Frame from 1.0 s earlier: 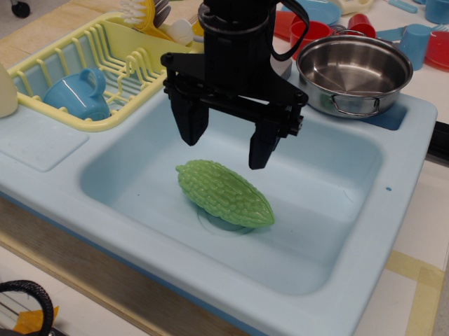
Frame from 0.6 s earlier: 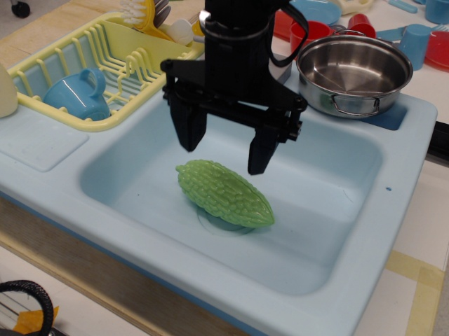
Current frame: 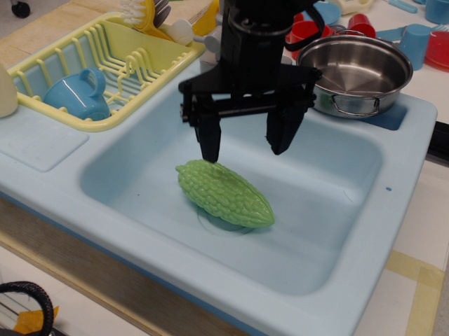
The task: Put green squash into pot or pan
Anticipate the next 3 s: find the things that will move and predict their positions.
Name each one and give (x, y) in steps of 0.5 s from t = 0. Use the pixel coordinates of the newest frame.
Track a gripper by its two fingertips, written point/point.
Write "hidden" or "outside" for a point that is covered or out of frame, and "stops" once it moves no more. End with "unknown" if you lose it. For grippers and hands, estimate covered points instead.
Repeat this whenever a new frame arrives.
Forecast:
green bumpy squash: (224, 194) (226, 194) (234, 194) (244, 155) (297, 34) (352, 12) (359, 59)
black robot gripper: (211, 162)/(278, 153) (205, 193)/(263, 173) (207, 216)/(261, 192) (213, 173)/(270, 156) (260, 52)/(326, 36) (316, 18)/(382, 4) (334, 39)/(397, 27)

